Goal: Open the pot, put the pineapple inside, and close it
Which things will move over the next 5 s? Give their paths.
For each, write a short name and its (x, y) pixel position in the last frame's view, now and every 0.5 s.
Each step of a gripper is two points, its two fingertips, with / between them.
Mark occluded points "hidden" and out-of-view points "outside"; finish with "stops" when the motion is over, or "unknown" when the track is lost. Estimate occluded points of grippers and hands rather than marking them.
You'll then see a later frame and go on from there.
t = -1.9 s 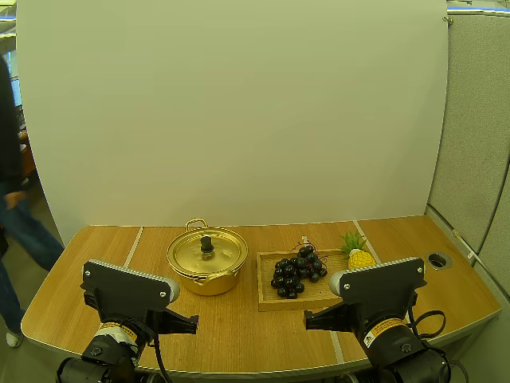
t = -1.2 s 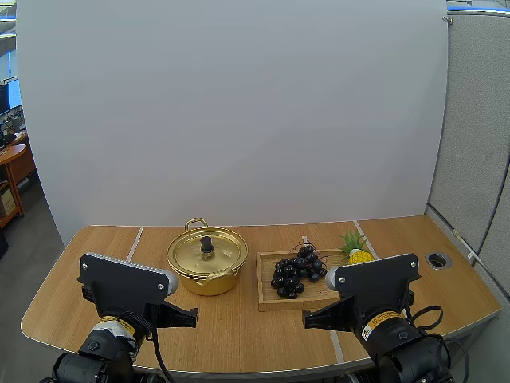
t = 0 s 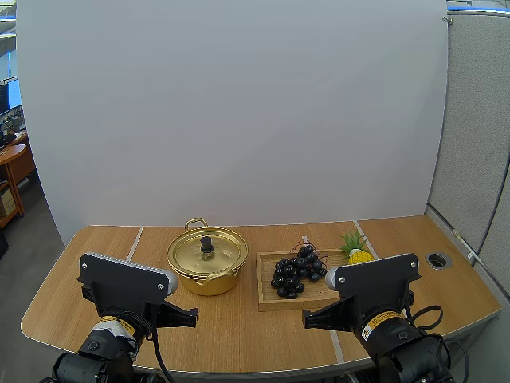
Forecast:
left gripper: (145, 286)/(151, 286) (145, 286)/(151, 286) (145, 286)/(151, 286) (145, 286)/(151, 286) (145, 285)/(151, 285) (139, 267)/(146, 268) (116, 199)/(125, 199) (86, 137)/(98, 138) (75, 124)/(86, 124) (108, 131)/(117, 132) (136, 146)/(143, 147)
right gripper: (347, 290)/(353, 289) (347, 290)/(353, 289) (347, 290)/(353, 289) (347, 290)/(353, 289) (346, 288)/(353, 287) (350, 273)/(357, 272) (367, 217)/(374, 216) (388, 169)/(397, 168) (401, 163)/(411, 162) (385, 176)/(393, 175) (364, 196)/(371, 195)

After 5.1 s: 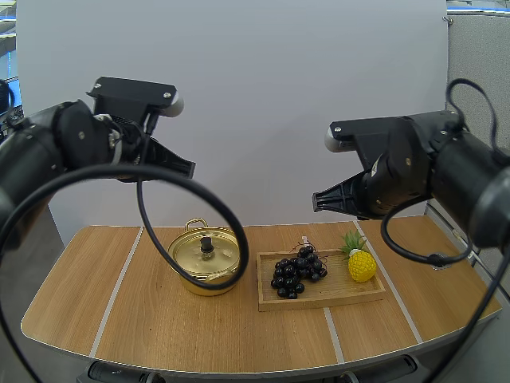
left gripper: (142, 149)/(148, 151) (162, 182)/(168, 184) (171, 194)/(178, 195) (181, 205)/(188, 207) (189, 218)/(200, 225) (197, 232)/(213, 244) (200, 237)/(226, 252) (198, 232)/(225, 247) (191, 234)/(216, 248) (196, 237)/(214, 248) (201, 240)/(213, 248)
right gripper: (359, 200)/(366, 199) (351, 212)/(357, 211) (342, 216)/(369, 213) (334, 220)/(380, 214) stops

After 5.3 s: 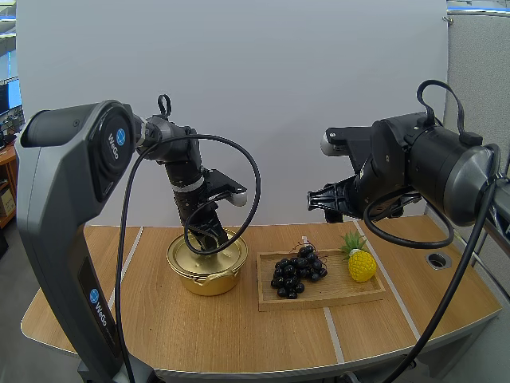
gold pot lid with black knob: (207, 251) (203, 225) (195, 163) (176, 76) (156, 2) hidden hidden hidden hidden hidden hidden
left gripper: (204, 242)/(212, 248) (198, 215)/(206, 222) (188, 153)/(197, 159) outside outside outside outside outside outside outside outside
right gripper: (332, 221)/(382, 214) (332, 221)/(382, 214) (332, 221)/(382, 214) (332, 221)/(382, 214) (335, 221)/(384, 214) (351, 223)/(394, 216) (366, 224)/(404, 217) (372, 241)/(408, 238) (367, 257)/(400, 254) (360, 254)/(392, 252) (352, 251)/(383, 251)

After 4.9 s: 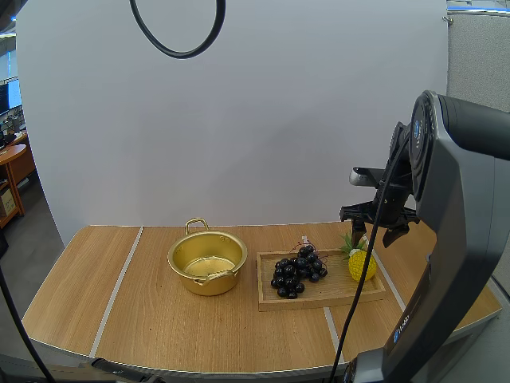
yellow toy pineapple: (360, 260) (360, 260) (360, 260) (360, 260) (360, 260) (360, 260) (360, 260) (360, 260) (360, 260) (359, 260) (364, 235)
right gripper: (354, 247)/(386, 247) (350, 255)/(380, 254) (349, 257)/(379, 256) (348, 262)/(378, 260) (348, 266)/(377, 265) (347, 271)/(376, 270) (346, 271)/(375, 269) (345, 270)/(374, 269) (344, 270)/(374, 268) (346, 270)/(372, 268) (351, 246)/(378, 243)

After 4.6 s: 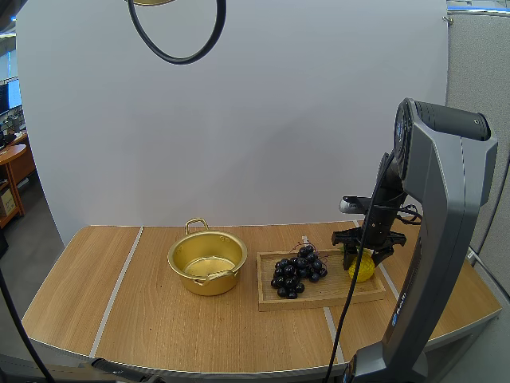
yellow toy pineapple: (359, 260) (365, 229) (363, 202) (288, 205) (249, 209) (217, 217) (212, 237) (211, 244) (210, 252) (211, 257) (211, 259)
right gripper: (346, 270)/(372, 268) (352, 240)/(380, 237) (350, 215)/(379, 210) (277, 222)/(305, 211) (239, 226)/(266, 214) (208, 234)/(234, 221) (204, 252)/(228, 240) (202, 260)/(226, 247) (201, 269)/(225, 255) (203, 274)/(227, 259) (204, 275)/(228, 260)

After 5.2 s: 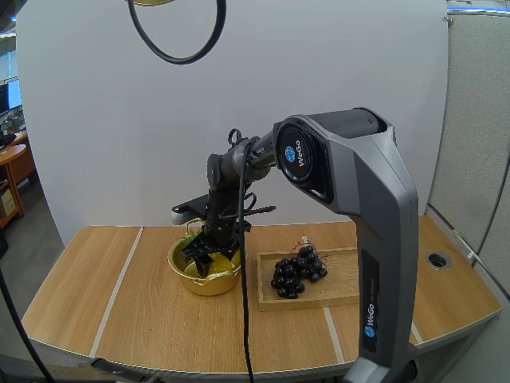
gold pot lid with black knob: (151, 1) (151, 1) (151, 1) (151, 1) (151, 1) (151, 1) (151, 1) (151, 1) (151, 1) (153, 2) (163, 11)
right gripper: (204, 275)/(228, 260) (204, 276)/(228, 261) (202, 277)/(229, 260) (198, 253)/(225, 238) (208, 239)/(238, 221) (227, 225)/(261, 203) (278, 206)/(316, 180) (313, 203)/(353, 178) (330, 273)/(364, 246) (336, 278)/(371, 251) (336, 278)/(371, 251)

